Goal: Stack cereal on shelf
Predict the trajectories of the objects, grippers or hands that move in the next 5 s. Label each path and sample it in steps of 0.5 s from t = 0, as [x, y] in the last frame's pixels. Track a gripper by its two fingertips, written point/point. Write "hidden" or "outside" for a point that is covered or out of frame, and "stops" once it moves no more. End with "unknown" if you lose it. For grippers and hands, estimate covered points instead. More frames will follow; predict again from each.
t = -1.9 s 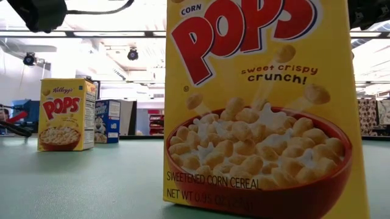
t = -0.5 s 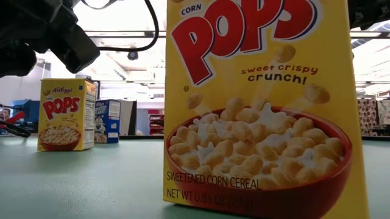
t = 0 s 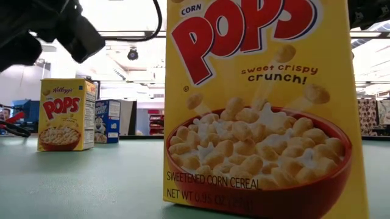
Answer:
purple cereal box: hidden hidden hidden hidden hidden hidden hidden [0, 79] [46, 93] [144, 88] [171, 103]
robot's left gripper: outside outside/[1, 34] [16, 43]/[46, 28] [1, 23]/[65, 29] outside/[69, 40] outside/[26, 34] outside/[20, 70] outside/[30, 71] [31, 65]/[65, 64] [128, 68]/[146, 65] [157, 87]/[171, 84]

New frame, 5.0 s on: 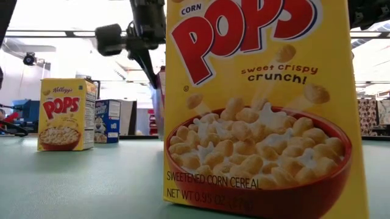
robot's left gripper: [157, 87]/[171, 84] [183, 100]/[196, 95] [191, 100]/[204, 95] [193, 100]/[206, 95] [198, 99]/[212, 92] [196, 100]/[220, 88] [193, 93]/[221, 77] [159, 77]/[186, 63] [129, 81]/[154, 66] [130, 102]/[147, 77] [148, 75]/[146, 58]

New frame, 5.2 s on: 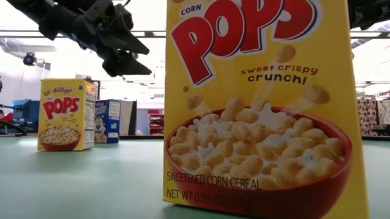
robot's left gripper: [150, 71]/[147, 53] [153, 56]/[147, 35] [151, 48]/[142, 25] [151, 41]/[142, 20] [151, 39]/[142, 16] [150, 37]/[138, 10] [147, 30]/[128, 1] [134, 18]/outside [111, 37]/[85, 8] [112, 44]/[87, 15] [114, 55]/[90, 26]
robot's right gripper: [294, 16]/[281, 38] [294, 16]/[281, 38] [291, 6]/[279, 30] outside/[277, 19] [268, 26]/[272, 48] [264, 51]/[281, 69] [237, 40]/[254, 57] [224, 48]/[243, 60] [225, 53]/[242, 62] [222, 53]/[240, 62] [221, 52]/[239, 61]

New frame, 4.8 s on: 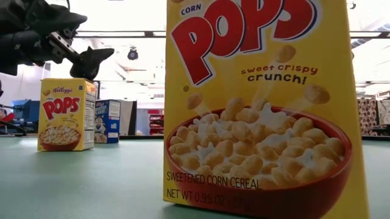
robot's left gripper: [113, 51]/[89, 21] [115, 61]/[92, 33] [115, 73]/[94, 46] [113, 74]/[89, 47] [110, 72]/[82, 43] [111, 71]/[83, 42] [114, 62]/[87, 32] stops
robot's right gripper: [222, 53]/[240, 62] [218, 50]/[236, 60] [215, 55]/[235, 66] [214, 70]/[233, 78] [208, 76]/[226, 80] [205, 78]/[220, 83] [217, 87]/[226, 92] [220, 83]/[228, 91] [220, 82]/[224, 91] [220, 95]/[226, 103] [217, 104]/[229, 110]

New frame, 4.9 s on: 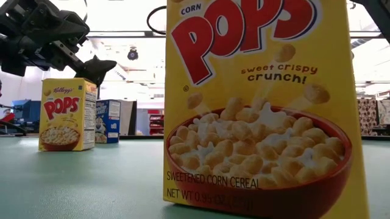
robot's right gripper: [218, 102]/[228, 109] [216, 107]/[228, 112] [206, 101]/[226, 107] [225, 97]/[250, 99] [247, 88]/[272, 84] [261, 88]/[283, 83] [259, 91]/[282, 90] [258, 99]/[280, 100] [255, 95]/[281, 97] [255, 88]/[281, 91] [254, 72]/[279, 78]

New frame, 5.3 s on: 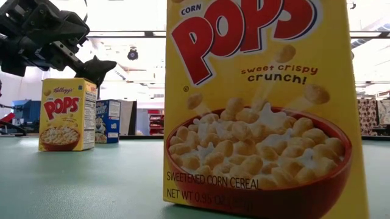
robot's left gripper: [115, 64]/[88, 34] [115, 64]/[88, 34] [115, 64]/[88, 34] [115, 64]/[88, 34] [115, 64]/[88, 34] [115, 64]/[88, 34] [115, 64]/[88, 34] [115, 63]/[88, 34] [106, 47]/[63, 21] [124, 44]/[102, 15] [127, 69]/[136, 44]
robot's right gripper: [255, 61]/[278, 70] [256, 44]/[276, 58] [262, 46]/[272, 66] [276, 52]/[276, 77] [285, 58]/[279, 81] [292, 69]/[284, 90] [294, 75]/[285, 95] stops

